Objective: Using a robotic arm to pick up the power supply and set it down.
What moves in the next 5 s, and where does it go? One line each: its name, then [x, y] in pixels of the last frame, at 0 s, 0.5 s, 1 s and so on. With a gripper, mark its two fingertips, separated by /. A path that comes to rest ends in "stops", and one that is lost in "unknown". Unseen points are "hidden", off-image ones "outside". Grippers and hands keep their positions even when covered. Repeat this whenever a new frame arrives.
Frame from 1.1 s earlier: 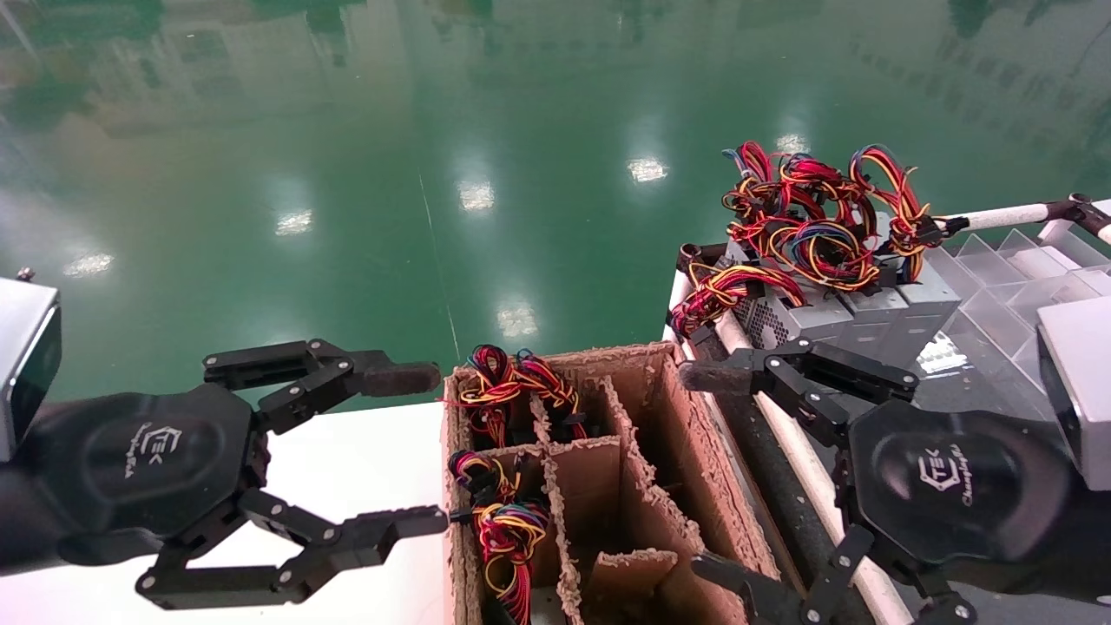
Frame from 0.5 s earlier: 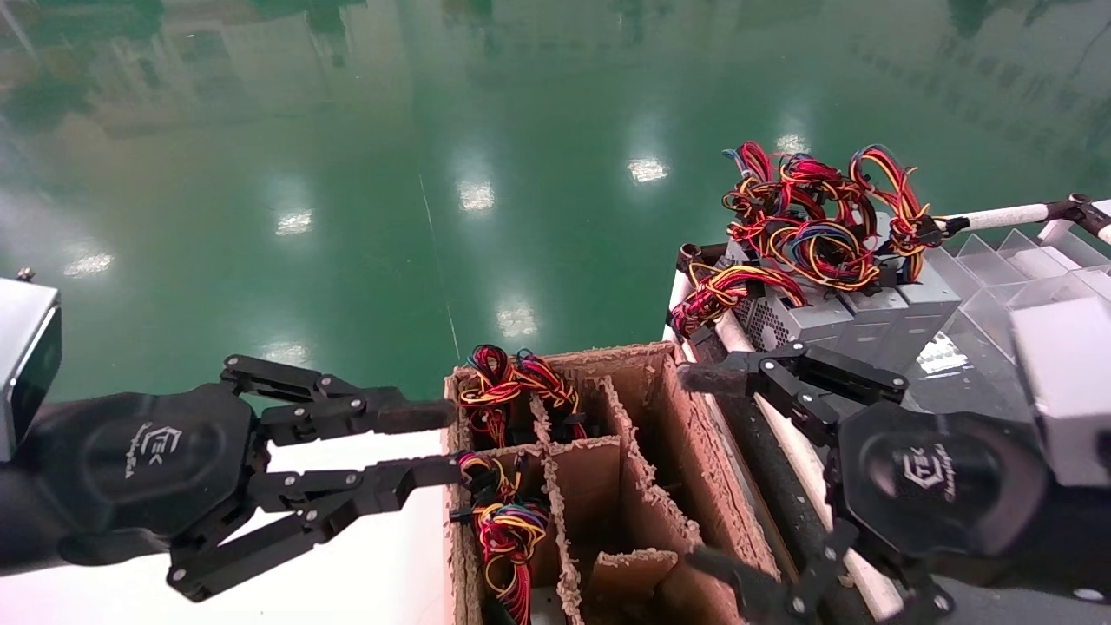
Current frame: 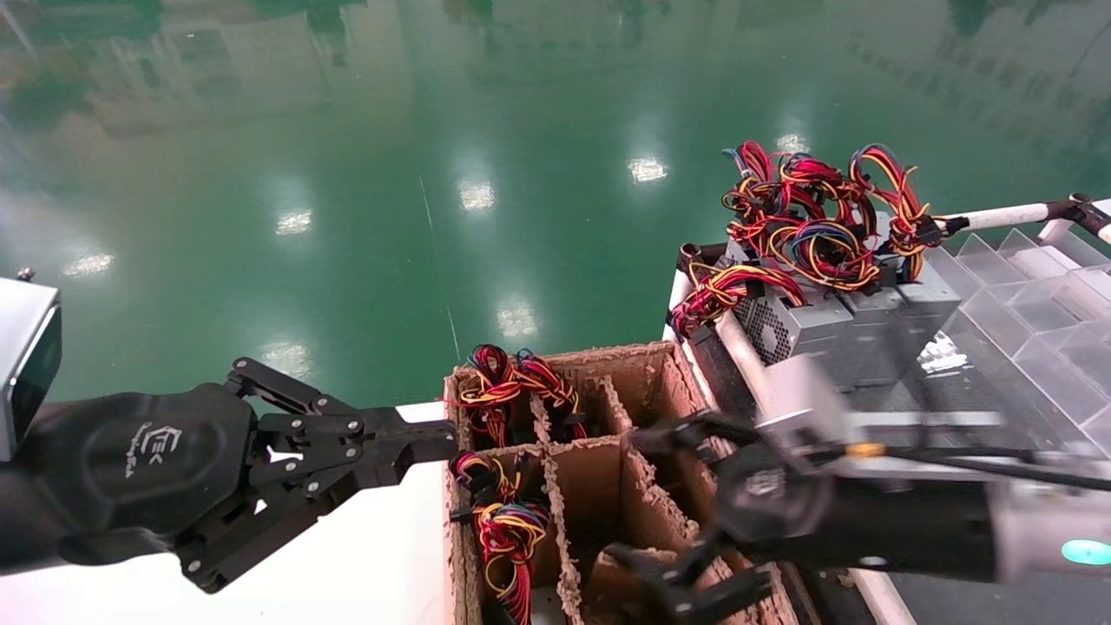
grey power supply with coloured cables: [521, 580] [521, 580] [521, 580] [521, 579] [521, 577] [527, 567] [541, 543] [555, 519] [689, 431] [822, 342] [847, 330]
robot's left gripper: [459, 450]/[458, 434] [459, 447]/[459, 437] [457, 464]/[457, 421] [444, 508]/[444, 387] [424, 542]/[428, 365] [419, 550]/[424, 361] stops
robot's right gripper: [598, 562]/[621, 462] [522, 586]/[549, 495] [501, 585]/[528, 504] [504, 569]/[522, 515] [507, 544]/[515, 525] [507, 538]/[509, 533] [515, 507]/[517, 503] [558, 429]/[559, 425] [686, 290]/[687, 286] [866, 188]/[867, 186] [1011, 194]/[1013, 193]

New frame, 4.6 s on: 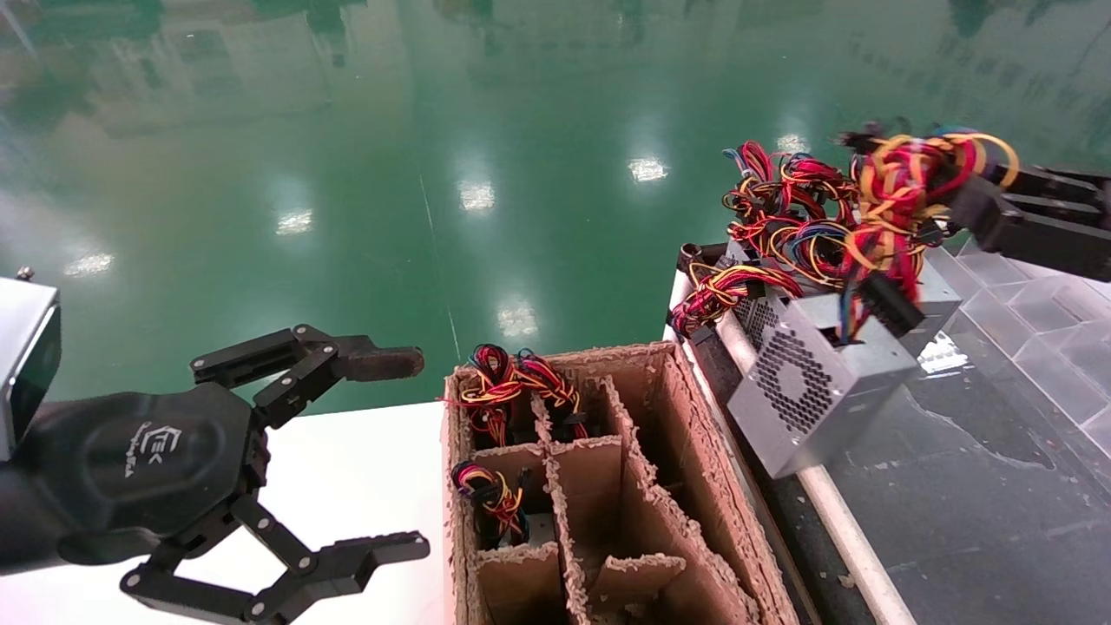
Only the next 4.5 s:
grey power supply with coloured cables: [849, 325] [846, 331] [843, 337] [840, 344] [833, 349] [840, 353] [822, 351] stops
robot's right gripper: [899, 184]/[900, 182] [1024, 203]/[1026, 202] [964, 246]/[966, 245] [888, 235]/[890, 234] [860, 245]/[862, 243] [860, 252]/[865, 249] [863, 256]/[880, 244] [890, 222]/[922, 199] [835, 262]/[866, 217] [776, 326]/[801, 257]

